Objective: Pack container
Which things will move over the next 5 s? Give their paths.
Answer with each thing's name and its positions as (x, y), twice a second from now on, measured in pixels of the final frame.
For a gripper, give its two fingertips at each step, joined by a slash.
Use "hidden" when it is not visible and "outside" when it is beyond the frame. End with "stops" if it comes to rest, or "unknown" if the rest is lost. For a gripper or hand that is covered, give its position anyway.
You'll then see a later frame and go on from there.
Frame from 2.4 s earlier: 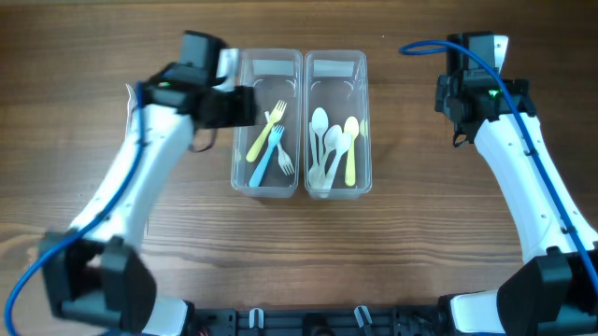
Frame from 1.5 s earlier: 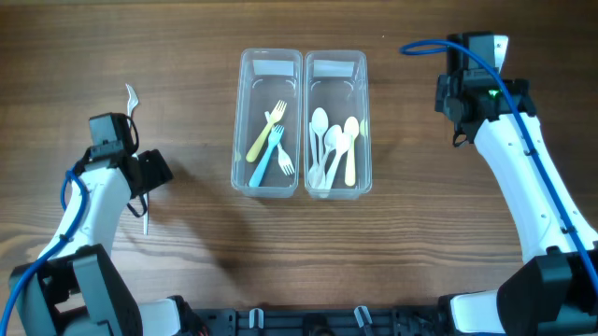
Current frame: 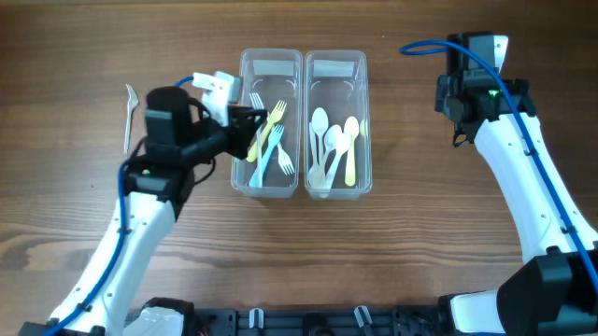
white plastic fork: (258, 129) (263, 135) (282, 135) (290, 134) stops
white plastic fork: (130, 118) (130, 118) (130, 118) (130, 118) (132, 118) (203, 94) (268, 103) (275, 127) (268, 136) stops
robot's left gripper: (262, 107)/(262, 107) (245, 93)/(278, 105) (99, 98)/(150, 86) (99, 122)/(132, 112) (123, 115)/(136, 114) (149, 58)/(149, 58) (275, 102)/(275, 102) (218, 64)/(267, 66) (109, 76)/(160, 58) stops
robot's right gripper: (459, 90)/(513, 94) (459, 90)/(513, 94) (459, 90)/(513, 94) (459, 89)/(513, 94) (459, 89)/(513, 94) (459, 89)/(513, 94) (459, 89)/(513, 94) (459, 89)/(513, 94) (459, 89)/(513, 94) (457, 85)/(512, 90) outside

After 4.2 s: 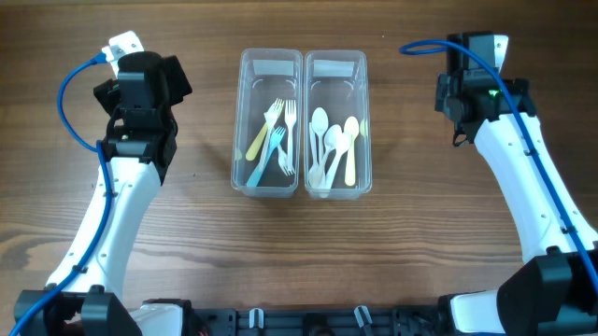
robot's left gripper: (109, 76)/(160, 58) (109, 76)/(160, 58) (109, 76)/(160, 58) (109, 76)/(160, 58) (109, 76)/(160, 58) (109, 76)/(160, 58) (109, 76)/(160, 58) outside/(65, 120) (62, 210)/(127, 190) (142, 191)/(187, 178) (145, 185)/(197, 183)
robot's right gripper: (459, 89)/(513, 94) (482, 71)/(553, 85) outside (458, 167)/(506, 175) (430, 174)/(479, 174) (424, 177)/(476, 171) stops

